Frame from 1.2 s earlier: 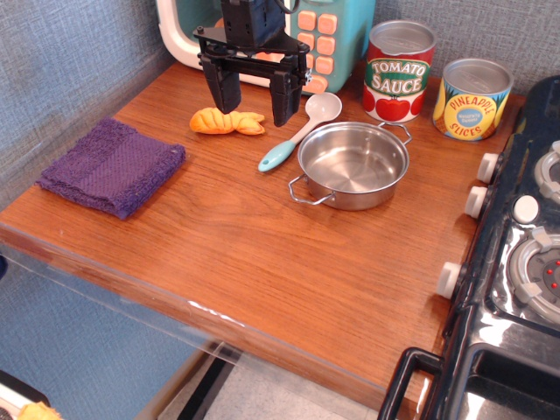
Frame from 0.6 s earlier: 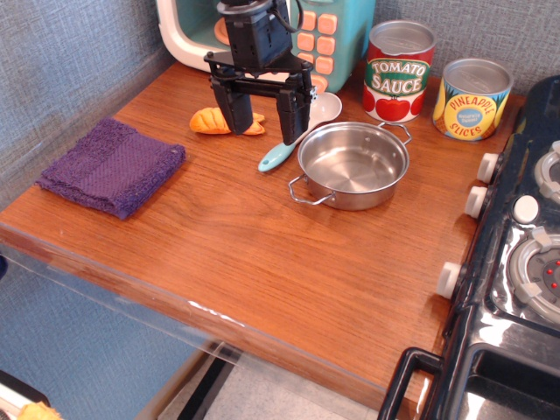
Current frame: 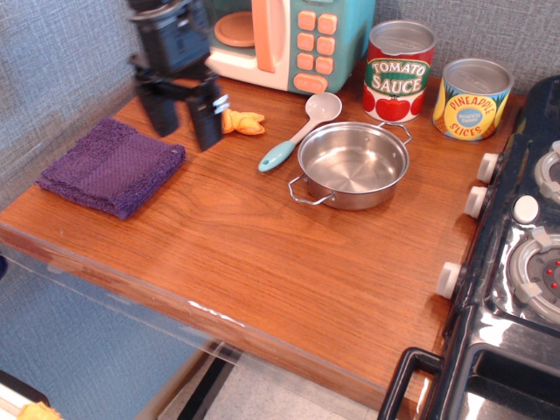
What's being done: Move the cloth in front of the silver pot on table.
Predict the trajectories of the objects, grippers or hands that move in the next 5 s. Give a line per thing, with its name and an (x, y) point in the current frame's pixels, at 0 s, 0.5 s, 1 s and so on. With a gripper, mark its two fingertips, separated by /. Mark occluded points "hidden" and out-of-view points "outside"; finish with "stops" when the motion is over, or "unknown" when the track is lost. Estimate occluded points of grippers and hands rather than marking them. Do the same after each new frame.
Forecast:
purple folded cloth: (114, 167) (114, 167) (114, 167) (114, 167) (115, 166) (135, 177) (155, 188) (228, 231) (277, 263) (291, 265) (304, 267)
black robot gripper: (165, 135)/(208, 149) (117, 145)/(160, 166) (85, 141)/(129, 159) (82, 153)/(122, 172) (86, 157)/(124, 179) (105, 167)/(145, 190) (125, 177)/(165, 201) (198, 214)/(245, 246) (260, 250)/(317, 284) (274, 226)/(334, 260) (288, 201)/(352, 235)

